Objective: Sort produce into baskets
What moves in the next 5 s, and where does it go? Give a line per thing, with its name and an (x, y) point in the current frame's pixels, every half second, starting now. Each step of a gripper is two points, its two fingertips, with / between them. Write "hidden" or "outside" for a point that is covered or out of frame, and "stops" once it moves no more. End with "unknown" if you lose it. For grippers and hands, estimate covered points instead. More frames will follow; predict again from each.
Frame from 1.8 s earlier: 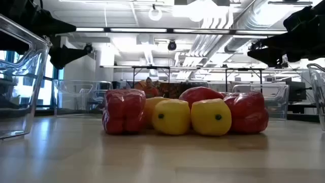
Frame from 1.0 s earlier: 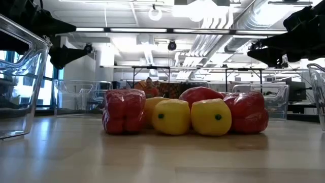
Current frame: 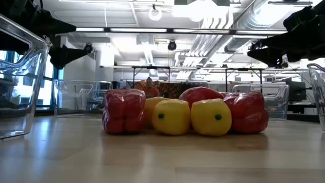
robot's right gripper: (261, 45)/(248, 56) (261, 45)/(248, 56) (261, 45)/(248, 56) (261, 45)/(248, 56) (261, 45)/(248, 56) (262, 7)/(248, 32) outside/(234, 7) (177, 9)/(183, 37) (224, 74)/(246, 83) (223, 80)/(243, 88) (215, 77)/(234, 87)

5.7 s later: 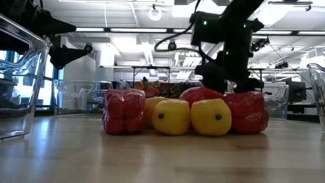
orange fruit: (229, 107) (237, 94) (245, 82) (252, 76) hidden hidden hidden hidden hidden hidden hidden
robot's left gripper: (88, 52)/(77, 30) (88, 52)/(77, 30) (88, 52)/(77, 30) (88, 52)/(77, 30) (88, 52)/(77, 30) (87, 27)/outside (108, 22)/outside (126, 55)/(127, 41) (140, 95)/(142, 91) (140, 111)/(143, 114) (141, 92)/(146, 89)
robot's right gripper: (215, 119)/(237, 120) (213, 90)/(231, 98) (232, 73)/(248, 73) (239, 83)/(255, 81) (230, 77)/(248, 81) (217, 35)/(231, 49) (220, 24)/(233, 38) (226, 27)/(237, 40) stops

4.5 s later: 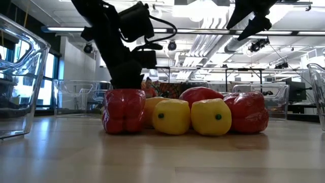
orange fruit: hidden hidden (180, 42) (221, 60) (249, 78) (258, 97) (265, 109) (267, 110) stops
robot's left gripper: (140, 111)/(143, 114) (141, 92)/(146, 89) (184, 43)/(194, 34) (229, 59)/(244, 51) (240, 67)/(256, 60) (236, 72)/(255, 66) (208, 51)/(222, 49) (163, 38)/(173, 25) (131, 13)/outside (128, 8)/outside (129, 8)/outside
robot's right gripper: (227, 30)/(238, 40) (227, 29)/(237, 40) outside/(229, 8) outside/(229, 7) outside/(229, 8) outside/(229, 8) outside/(228, 6) (205, 2)/(215, 18) (180, 55)/(184, 66) (197, 105)/(189, 106) (194, 117)/(190, 116)

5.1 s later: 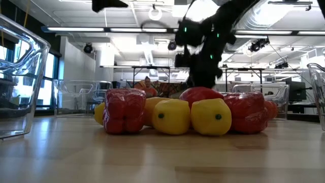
green chayote: hidden hidden (110, 49) (99, 56) (92, 78) (85, 106) stops
robot's left gripper: (128, 6)/outside outside outside outside outside outside (125, 16)/outside (151, 79)/(168, 67) (150, 101)/(169, 94) (152, 117)/(172, 113) (157, 92)/(170, 85)
robot's right gripper: (190, 106)/(187, 106) (139, 37)/(147, 45) (104, 45)/(115, 57) (85, 56)/(98, 67) (89, 58)/(105, 71) (138, 65)/(147, 70) (196, 44)/(202, 59) (224, 37)/(232, 57) (224, 40)/(232, 58) stops

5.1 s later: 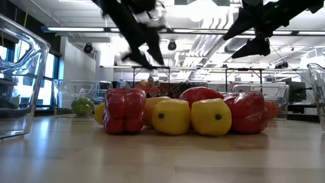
green chayote: (160, 109) (160, 109) (160, 109) (160, 109) hidden (145, 92) (124, 58) (99, 55) (99, 96) (96, 107) (94, 108)
robot's left gripper: (154, 72)/(163, 66) (148, 63)/(155, 59) (158, 85)/(170, 80) (155, 99)/(169, 95) (155, 121)/(171, 119) (148, 117)/(158, 117) (140, 54)/(148, 52) (102, 61)/(113, 56) (107, 67)/(121, 60) (126, 46)/(138, 25) (120, 73)/(120, 59)
robot's right gripper: (223, 41)/(231, 58) (223, 41)/(232, 58) (223, 41)/(232, 58) (223, 42)/(232, 59) (221, 49)/(231, 65) (221, 51)/(231, 66) (221, 51)/(231, 66) (221, 52)/(231, 66) (216, 45)/(226, 61) (211, 28)/(217, 49) (216, 39)/(221, 56)

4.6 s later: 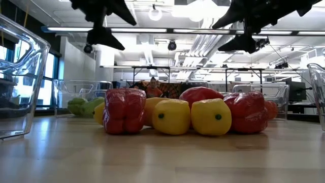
yellow lemon: (110, 113) (110, 113) (110, 113) (111, 108) (101, 52) hidden hidden hidden hidden hidden hidden
golden yellow fruit: (154, 112) (154, 112) (154, 112) (154, 112) (154, 112) (154, 112) (154, 112) (154, 112) (154, 112) (156, 112) (154, 102)
red bell pepper: (124, 111) (124, 111) (126, 110) (128, 110) (128, 112) (128, 112) (128, 112) (128, 112) (128, 112) (130, 112) (132, 112)
yellow lemon: (171, 117) (171, 117) (171, 117) (172, 117) (172, 117) (172, 117) (172, 117) (172, 117) (172, 117) (175, 117) (178, 117)
yellow lemon: (211, 117) (211, 117) (211, 117) (211, 117) (211, 117) (211, 117) (211, 117) (211, 117) (211, 117) (215, 117) (220, 117)
robot's left gripper: (125, 49)/(136, 26) (121, 81)/(122, 70) (119, 107)/(121, 105) (117, 114)/(121, 112) (130, 49)/(133, 42) outside outside outside (128, 65)/(129, 52) (158, 101)/(163, 102) (164, 113)/(169, 115)
robot's right gripper: (212, 31)/(218, 51) (218, 42)/(223, 58) (224, 50)/(229, 64) (224, 51)/(228, 64) (224, 50)/(229, 64) (215, 26)/(221, 50) outside/(212, 26) outside/(213, 23) outside/(221, 28) (218, 1)/(221, 31) (218, 4)/(221, 33)

